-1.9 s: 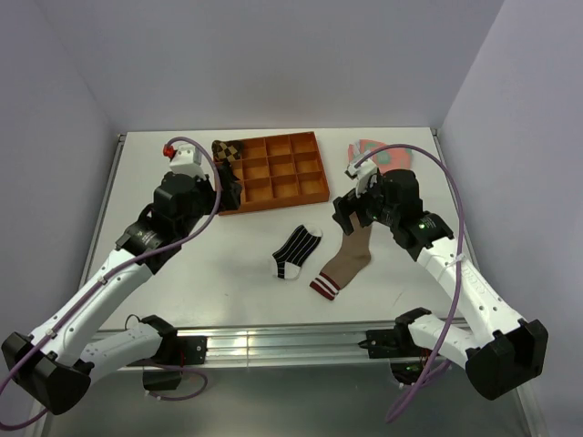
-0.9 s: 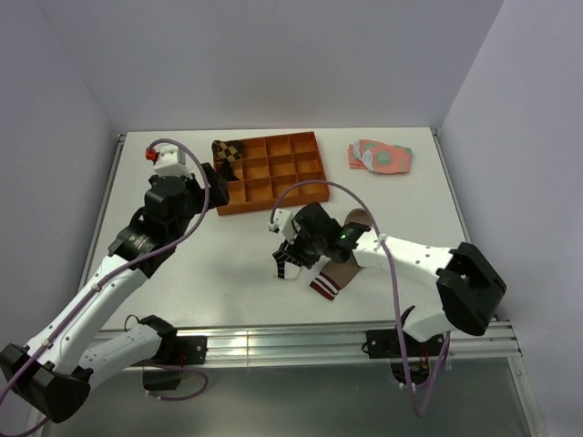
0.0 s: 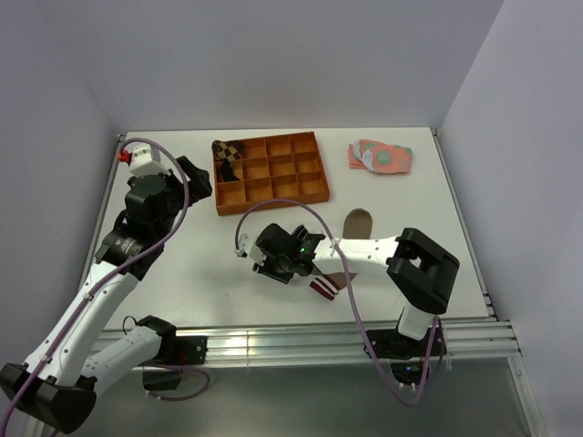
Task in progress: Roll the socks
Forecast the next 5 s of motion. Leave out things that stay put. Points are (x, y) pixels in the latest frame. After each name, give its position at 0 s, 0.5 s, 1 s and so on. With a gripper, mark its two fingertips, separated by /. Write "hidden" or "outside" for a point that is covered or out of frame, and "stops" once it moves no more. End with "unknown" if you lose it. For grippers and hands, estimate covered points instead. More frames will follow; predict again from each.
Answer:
black sock with white stripes: (296, 252) (296, 252) (297, 252) (301, 251) (304, 251) (306, 249) (307, 248) (309, 247) (310, 245) (311, 245) (303, 248)
robot's left gripper: (174, 184)/(205, 172) (177, 184)/(207, 173) (179, 186)/(209, 174) (214, 212)/(233, 205) (256, 232)/(266, 233) (281, 253)/(293, 259) (290, 255)/(302, 263) (295, 258)/(304, 263) (301, 259)/(309, 264) (307, 262)/(307, 263) (296, 259)/(296, 259)
robot's right gripper: (275, 276)/(278, 268) (274, 278)/(277, 270) (275, 271)/(275, 269) (292, 268)/(292, 268) (296, 269)/(296, 269) (300, 263)/(300, 263) (302, 266)/(302, 266) (306, 265)/(306, 265) (309, 263)/(309, 263) (310, 261)/(310, 261) (310, 253)/(318, 251)

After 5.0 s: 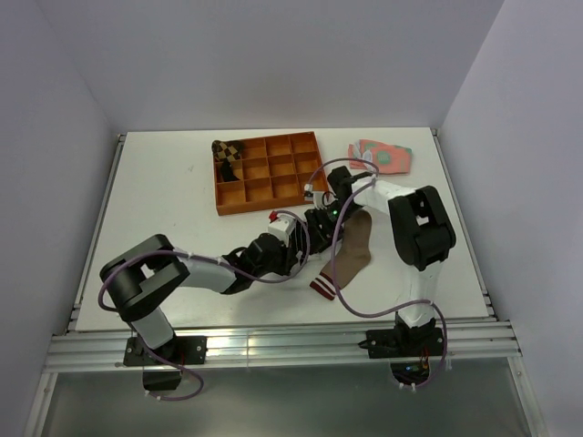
black sock with white stripes: (302, 248) (290, 248) (288, 251) (291, 252) (293, 252) stops
brown sock with striped cuff: (346, 258) (346, 258) (357, 253) (364, 250) stops
robot's left gripper: (296, 259)/(296, 259) (282, 261)/(282, 261) (280, 265)/(280, 265) (289, 272)/(289, 272) (291, 271)/(291, 271) (293, 271)/(293, 271) (293, 271)/(293, 271) (293, 271)/(293, 271) (292, 271)/(292, 271) (280, 273)/(285, 270) (268, 272)/(276, 269)
robot's right gripper: (310, 253)/(318, 251) (331, 249)/(339, 245) (354, 256)/(362, 252) (355, 244)/(362, 239) (336, 249)/(340, 239) (310, 277)/(310, 262) (303, 281)/(300, 265) (302, 280)/(299, 265) (299, 271)/(299, 269) stops

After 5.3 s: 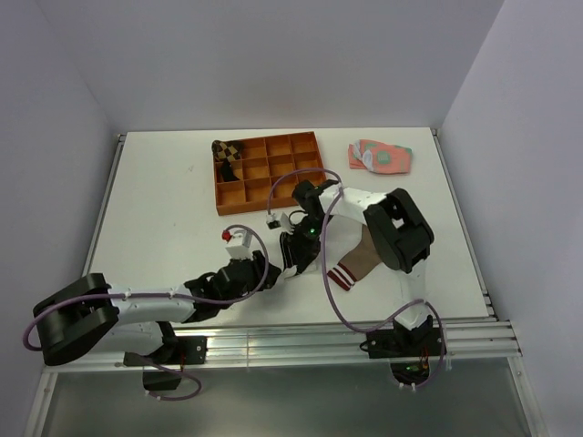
robot's left gripper: (269, 269)/(279, 269) (286, 261)/(299, 268) (295, 262)/(307, 272) (300, 266)/(310, 274) (299, 269)/(306, 274) (309, 270)/(309, 270) (299, 273)/(299, 273) (294, 274)/(294, 274) (297, 276)/(297, 276) stops
robot's right gripper: (301, 270)/(301, 269) (303, 271)/(304, 271) (305, 274)/(306, 274) (307, 273)/(307, 273) (308, 272)/(308, 272) (311, 274)/(316, 271) (320, 259)/(327, 251) (336, 251)/(344, 240) (321, 277)/(323, 260) (307, 288)/(306, 271) (306, 284)/(305, 270)

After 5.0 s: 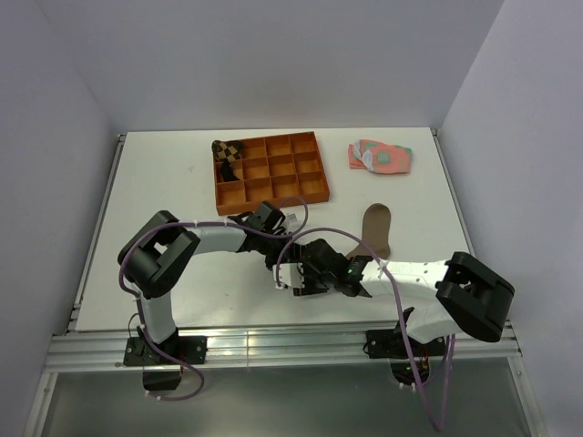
black sock with white stripes: (297, 262) (297, 264) (301, 265) (306, 265) (310, 264) (312, 264) (312, 264) (313, 264) (313, 265) (306, 267) (296, 268)
robot's left gripper: (299, 277)/(299, 277) (295, 279)/(300, 277) (283, 275)/(290, 271) (282, 271)/(292, 269) (296, 266)/(309, 273) (302, 262)/(314, 271) (302, 267)/(313, 276) (306, 271)/(310, 274) (311, 272)/(313, 273) (300, 269)/(302, 270) (288, 276)/(290, 276)
robot's right gripper: (306, 283)/(305, 269) (306, 277)/(306, 274) (311, 280)/(311, 277) (310, 276)/(310, 274) (313, 275)/(313, 274) (315, 276)/(316, 276) (315, 276)/(316, 275) (315, 276)/(316, 275) (317, 272)/(322, 265) (331, 254)/(338, 246) (333, 256)/(339, 244)

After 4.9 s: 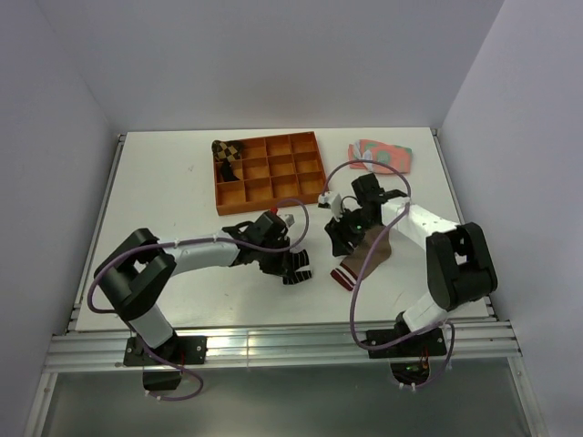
black sock with white stripes: (296, 268) (298, 270) (298, 271) (298, 271) (298, 271) (301, 270) (304, 270) (308, 269) stops
robot's left gripper: (289, 275)/(291, 275) (292, 279)/(294, 279) (293, 279)/(294, 278) (294, 279)/(295, 278) (290, 280)/(298, 276) (279, 276)/(288, 271) (275, 268)/(288, 268) (285, 264)/(300, 272) (294, 264)/(307, 274) (301, 269)/(304, 271) (306, 270)/(308, 271)
robot's right gripper: (333, 254)/(339, 243) (321, 278)/(322, 260) (308, 291)/(305, 272) (305, 281)/(304, 272) (306, 280)/(306, 276) (309, 284)/(309, 281) (309, 277)/(309, 275) (311, 275)/(311, 274) (312, 275)/(312, 274) (313, 275)/(314, 274) (317, 275)/(320, 267)

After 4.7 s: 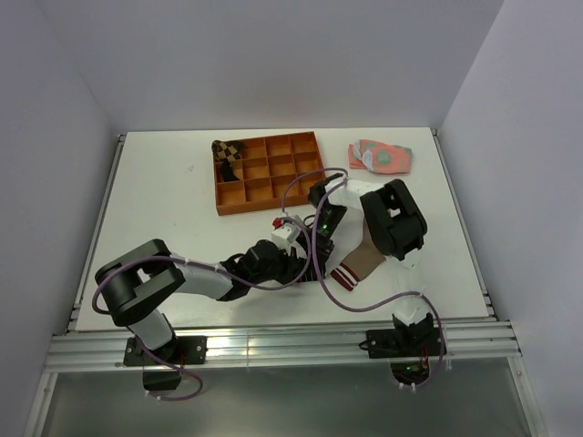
robot's left gripper: (304, 270)/(305, 271) (305, 270)/(307, 270) (298, 271)/(299, 271) (300, 272)/(302, 271) (301, 272)/(303, 271) (301, 271)/(303, 271) (295, 271)/(300, 269) (286, 269)/(298, 266) (286, 263)/(301, 264) (292, 265)/(306, 267) (306, 263)/(312, 263)
robot's right gripper: (314, 275)/(315, 273) (321, 271)/(325, 261) (333, 257)/(340, 246) (326, 273)/(329, 255) (317, 283)/(316, 265) (315, 276)/(314, 270) (312, 274)/(312, 270) (311, 272)/(311, 270) (311, 273)/(311, 270) (311, 272)/(311, 270) (315, 273)/(319, 268)

